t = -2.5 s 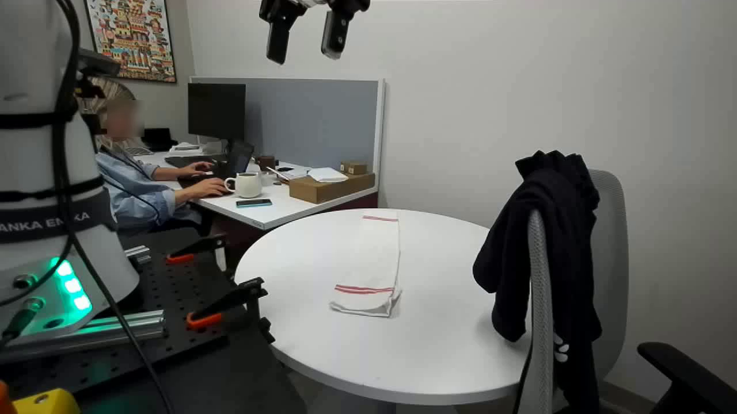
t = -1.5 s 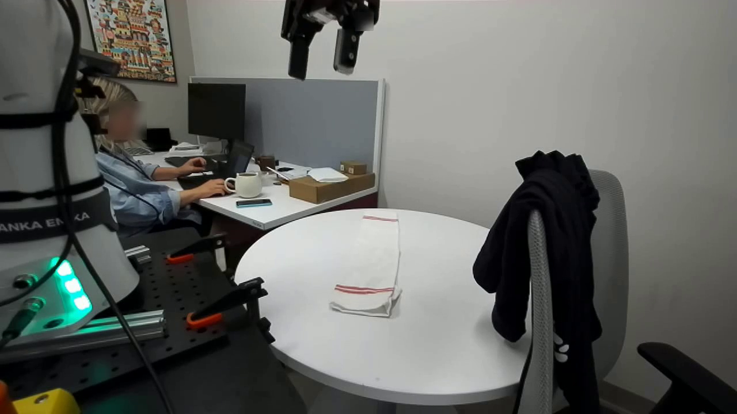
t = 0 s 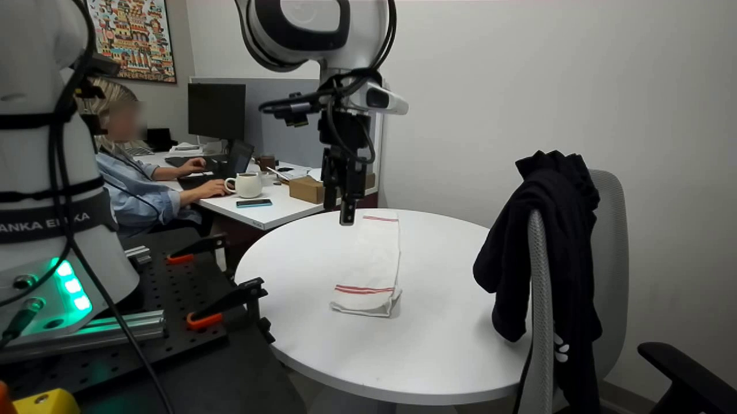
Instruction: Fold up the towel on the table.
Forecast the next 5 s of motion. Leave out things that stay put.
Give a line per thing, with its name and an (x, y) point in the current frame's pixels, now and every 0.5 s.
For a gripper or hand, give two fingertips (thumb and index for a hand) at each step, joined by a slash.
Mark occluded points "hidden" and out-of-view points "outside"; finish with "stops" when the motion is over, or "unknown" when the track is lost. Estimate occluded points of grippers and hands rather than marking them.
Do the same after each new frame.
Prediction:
white towel with red stripes: (372, 263) (372, 263) (372, 263) (372, 263) (372, 263) (372, 263) (373, 264) (378, 267) (389, 273) (404, 277) (420, 254)
gripper: (349, 226)/(332, 212) (348, 266)/(336, 248) (354, 286)/(349, 264) (364, 306)/(359, 281) (372, 316)/(367, 294) (372, 313)/(370, 305) (372, 311)/(372, 310) (384, 306)/(383, 305) (407, 292)/(406, 291) (425, 285)/(424, 284) (443, 212)/(443, 211)

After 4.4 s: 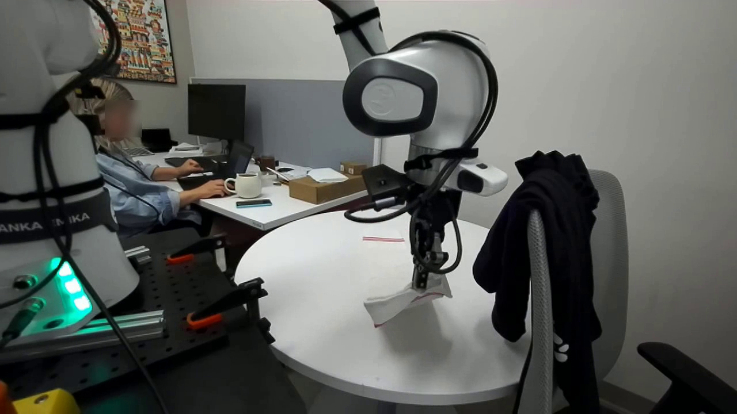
white towel with red stripes: (400, 279) (421, 266) (417, 207) (413, 198) (407, 189) (399, 182) (394, 195) (390, 200) (388, 203) (386, 205) (387, 211)
human hand on the left: (198, 170)/(205, 167) (197, 170)/(204, 166) (197, 169)/(204, 166) (200, 166)/(207, 159) (201, 164)/(211, 156) (201, 163)/(206, 154) (200, 162)/(204, 152) (201, 162)/(203, 150) (201, 163)/(205, 153) (201, 164)/(209, 157) (200, 166)/(210, 159)
gripper: (420, 289)/(419, 288) (443, 233)/(442, 232) (429, 131)/(428, 131) (417, 97)/(416, 97) (422, 97)/(421, 96) (408, 78)/(407, 78) (405, 105)/(404, 105) (395, 122)/(394, 122) (388, 108)/(387, 108) (389, 128)/(388, 128) (394, 147)/(394, 147)

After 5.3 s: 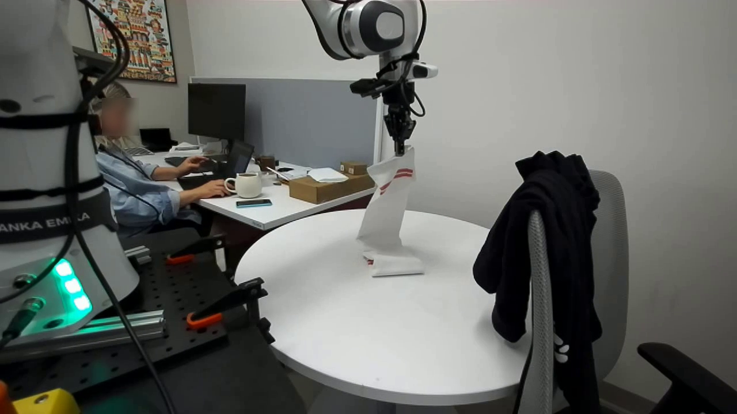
white towel with red stripes: (388, 215) (394, 218) (397, 223) (393, 229) (394, 232) (388, 232) (381, 231) (382, 230) (382, 232) (381, 237) (383, 246)
gripper: (401, 155)/(400, 155) (416, 163)/(415, 163) (410, 177)/(409, 177) (401, 192)/(400, 192) (408, 201)/(407, 201) (383, 189)/(382, 189) (373, 181)/(373, 181) (383, 177)/(382, 177) (382, 178)/(381, 177) (383, 188)/(382, 188) (386, 200)/(386, 200)

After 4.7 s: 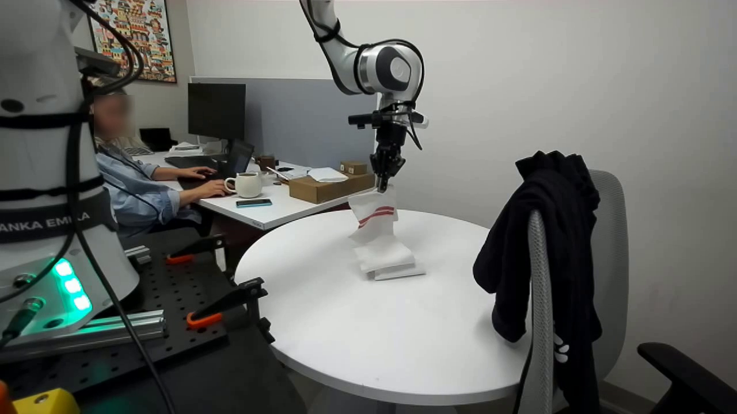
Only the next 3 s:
white towel with red stripes: (381, 239) (384, 250) (387, 260) (386, 268) stops
human hand on the right: (222, 189)/(230, 187) (222, 189)/(230, 187) (222, 189)/(230, 187) (214, 183)/(224, 181) (213, 182)/(222, 180) stops
gripper: (382, 192)/(381, 192) (390, 205)/(389, 205) (398, 224)/(391, 223) (399, 231)/(377, 228) (378, 225)/(351, 221) (344, 220)/(320, 213) (340, 217)/(317, 211)

